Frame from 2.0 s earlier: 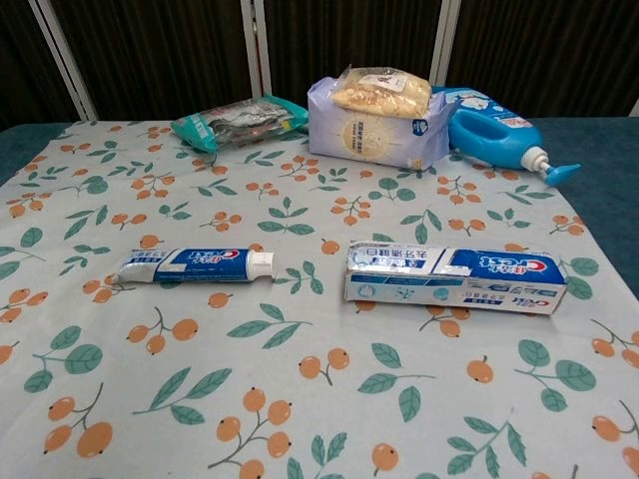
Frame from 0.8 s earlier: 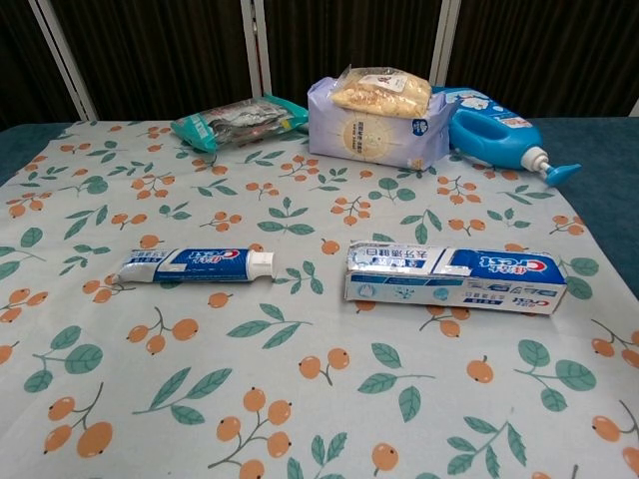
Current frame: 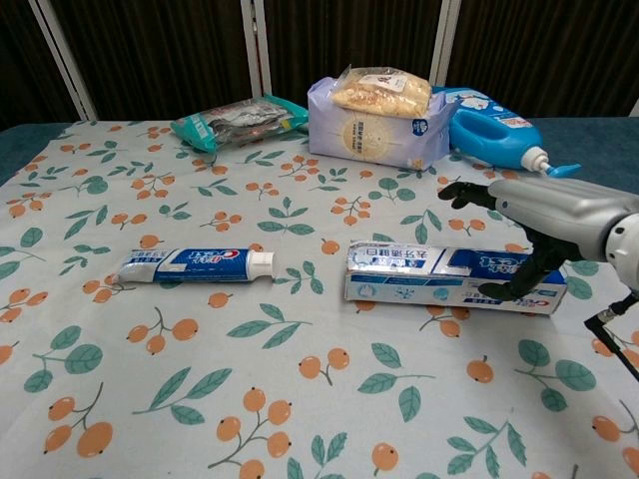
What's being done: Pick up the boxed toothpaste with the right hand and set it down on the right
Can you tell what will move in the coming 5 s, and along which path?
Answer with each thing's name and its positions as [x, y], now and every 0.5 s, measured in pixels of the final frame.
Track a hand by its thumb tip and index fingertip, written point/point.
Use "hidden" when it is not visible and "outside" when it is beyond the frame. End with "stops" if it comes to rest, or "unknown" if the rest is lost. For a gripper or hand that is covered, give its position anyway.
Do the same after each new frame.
blue and white toothpaste box: [455, 277] [455, 277] [455, 277] [456, 281] [459, 289] [489, 249] [539, 205] [571, 184] [578, 175] [578, 168] [573, 161]
toothpaste tube with white cap: [197, 265] [197, 265] [197, 265] [197, 265] [197, 265] [197, 265] [197, 265] [197, 265] [193, 268] [187, 245] [240, 108]
left robot hand: outside outside outside outside outside outside [51, 243]/[104, 165] [107, 258]/[152, 195] [152, 281]/[183, 239] [154, 257]/[176, 227] [205, 115]/[227, 84]
right robot hand: [480, 289]/[439, 196] [471, 294]/[435, 219] [499, 295]/[464, 222] [464, 296]/[436, 226] [443, 302]/[429, 246] [466, 259]/[457, 203] [519, 215]/[510, 154] [552, 194]/[548, 131] [561, 185]/[562, 123] [563, 178]/[565, 115] [558, 173]/[562, 107]

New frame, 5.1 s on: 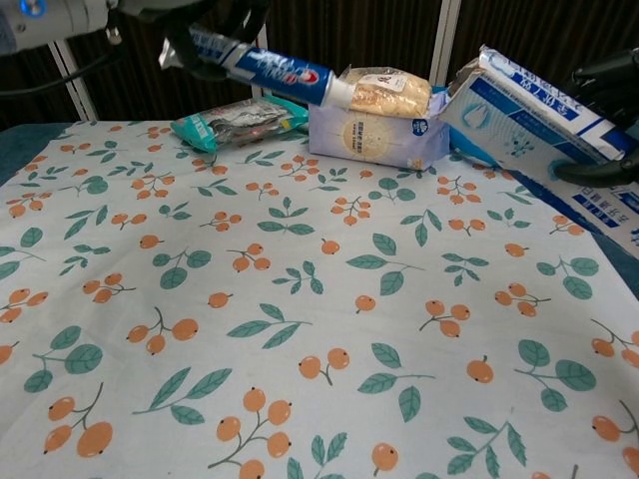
blue and white toothpaste box: [572, 160] [570, 154] [576, 151] [576, 160] [577, 145] [591, 105] [615, 56] [631, 40] hidden hidden [617, 2]
toothpaste tube with white cap: [259, 68] [387, 0] [404, 0] [361, 0] [410, 18] hidden hidden hidden hidden hidden hidden
left robot hand: [223, 75]/[245, 42] outside outside outside [371, 10]/[401, 0] outside outside outside outside outside outside
right robot hand: [557, 172]/[561, 106] [557, 166]/[561, 99] [563, 163]/[569, 96] [561, 170]/[569, 104] [565, 155]/[575, 88] [584, 97]/[597, 47] [608, 27]/[624, 0] outside outside outside outside

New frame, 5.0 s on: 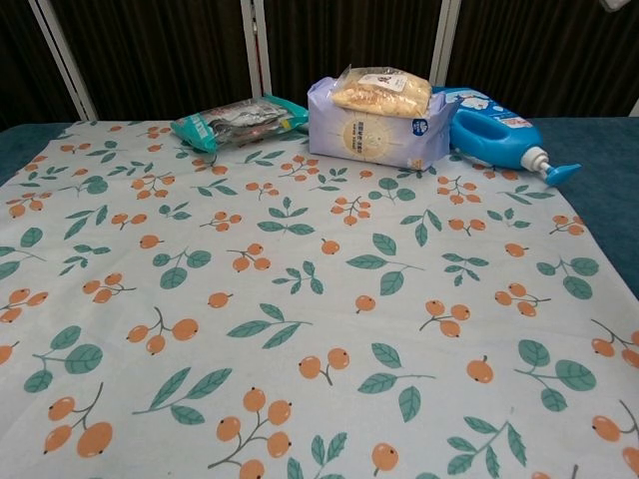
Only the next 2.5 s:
blue and white toothpaste box: [617, 2] [631, 15] [633, 70] [617, 245] [588, 316] [583, 319]
right robot hand: outside outside outside outside [597, 302]/[566, 206] [601, 278]/[569, 175]

